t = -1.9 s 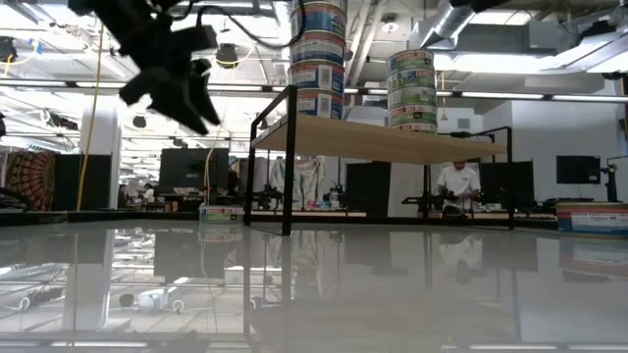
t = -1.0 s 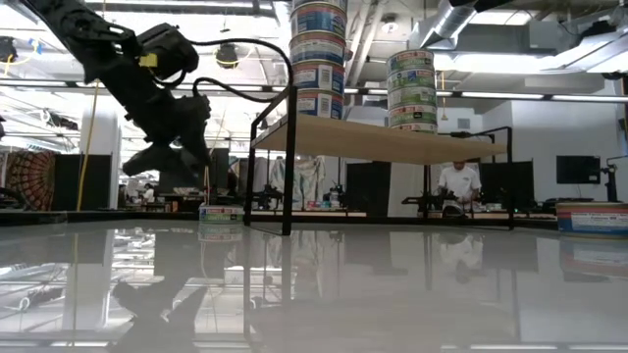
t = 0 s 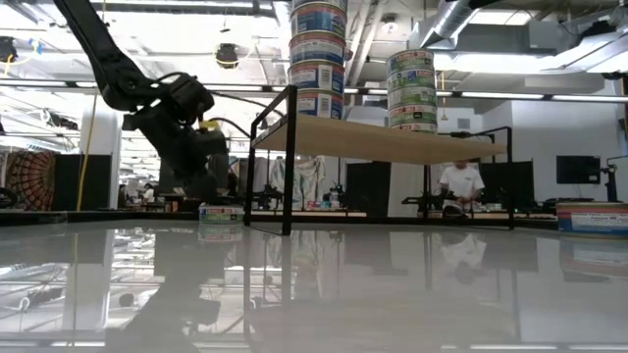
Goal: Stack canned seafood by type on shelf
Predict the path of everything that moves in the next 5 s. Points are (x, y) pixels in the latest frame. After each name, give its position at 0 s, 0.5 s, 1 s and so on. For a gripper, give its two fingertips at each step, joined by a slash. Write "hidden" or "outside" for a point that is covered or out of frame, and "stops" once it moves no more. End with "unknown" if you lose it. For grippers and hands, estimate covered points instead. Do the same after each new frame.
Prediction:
green tuna can: (221, 214) (197, 214) (187, 215) (182, 215) (158, 217) (135, 218) (122, 219) stops
robot's left gripper: (209, 193)/(215, 204) (176, 193)/(181, 202) (171, 170)/(178, 179) (179, 194)/(184, 205) (148, 210)/(149, 217) (142, 196)/(133, 197) (164, 169)/(160, 171) (147, 146)/(135, 142) (146, 151)/(135, 146) (147, 172)/(140, 166) (158, 168)/(150, 163)
robot's right gripper: outside/(470, 3) outside/(470, 2) outside outside outside outside outside outside outside (443, 43)/(463, 32) (390, 45)/(400, 53)

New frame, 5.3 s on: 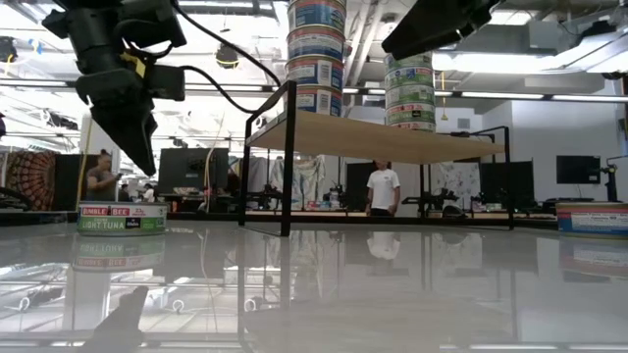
green tuna can: (122, 219) (122, 219) (122, 219) (122, 219) (122, 219) (122, 219) (122, 219) (121, 218) (100, 191) stops
robot's left gripper: (149, 174)/(145, 171) (148, 182)/(143, 179) (144, 191)/(140, 187) (149, 189)/(144, 187) (147, 158)/(133, 159) (129, 167)/(107, 170) (105, 195)/(84, 207) (84, 213)/(81, 215) (61, 227)/(60, 227) (84, 130)/(56, 130) (142, 153)/(75, 153)

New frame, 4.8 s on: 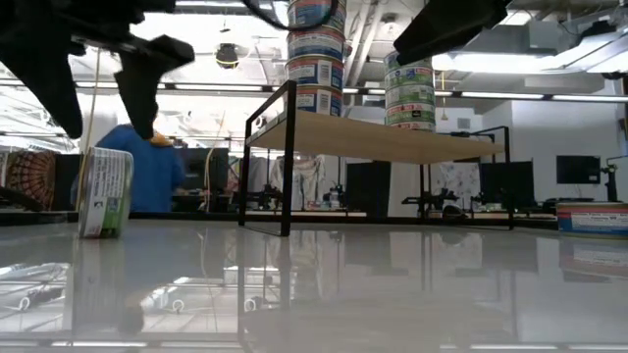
green tuna can: (105, 192) (104, 193) (173, 114) (242, 35) hidden hidden hidden hidden hidden hidden hidden
robot's left gripper: (142, 139)/(78, 139) (131, 183)/(62, 185) (103, 179)/(71, 179) (223, 44)/(202, 35) outside outside outside outside outside outside outside
robot's right gripper: (394, 51)/(397, 63) (389, 57)/(394, 67) (420, 54)/(418, 66) outside/(422, 13) outside outside outside outside outside outside outside

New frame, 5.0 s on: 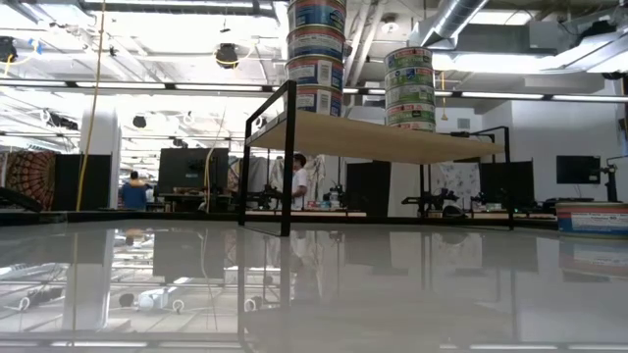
green tuna can: hidden hidden (418, 17) (408, 32) (410, 38) (413, 38) (414, 37) (412, 40) (416, 42) (411, 42) (407, 40)
robot's left gripper: outside outside (257, 9)/outside (258, 23)/(232, 14) (260, 30)/(238, 25) (259, 37)/(238, 34) (261, 35)/(242, 34) (261, 37)/(242, 37) (263, 30)/(245, 29) stops
robot's right gripper: outside outside outside/(421, 12) (410, 27)/(413, 44) (408, 26)/(409, 45) (414, 27)/(416, 46) (414, 26)/(416, 49) (411, 32)/(414, 59) (408, 36)/(413, 61) (401, 33)/(405, 58) (390, 39)/(394, 57)

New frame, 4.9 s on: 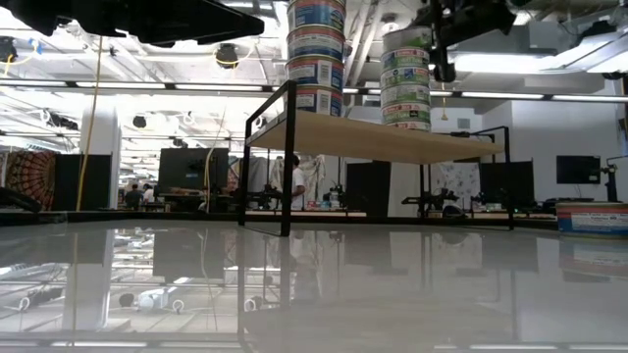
robot's left gripper: (263, 28)/(245, 27) (263, 28)/(245, 26) (263, 28)/(245, 25) (263, 28)/(244, 24) (261, 24)/(242, 23) outside outside (212, 13)/outside outside outside outside
robot's right gripper: (393, 37)/(397, 57) (389, 41)/(393, 60) (387, 38)/(393, 62) (388, 41)/(394, 64) (399, 31)/(404, 54) (448, 28)/(458, 46) (517, 62)/(525, 74) (567, 120)/(574, 121) (612, 168)/(616, 152) (608, 171)/(617, 157) (602, 194)/(606, 180)

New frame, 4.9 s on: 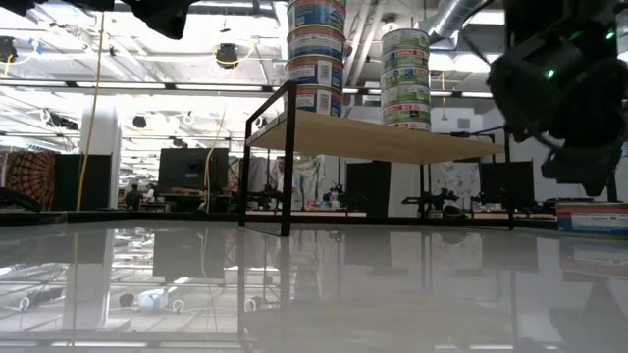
blue and red seafood can: (597, 220) (587, 203) (605, 203) (616, 203) (612, 203) (583, 180) (525, 123) (467, 66) hidden hidden hidden
robot's left gripper: outside outside outside outside outside outside outside outside outside/(323, 22) outside/(351, 20) outside/(371, 20)
robot's right gripper: (599, 191)/(604, 177) (592, 223)/(594, 212) (571, 158)/(570, 150) (580, 135)/(584, 134) (626, 174)/outside (619, 190)/(625, 188) (566, 155)/(572, 169) (458, 33)/(457, 75) outside/(423, 26) outside/(413, 7) outside/(408, 3)

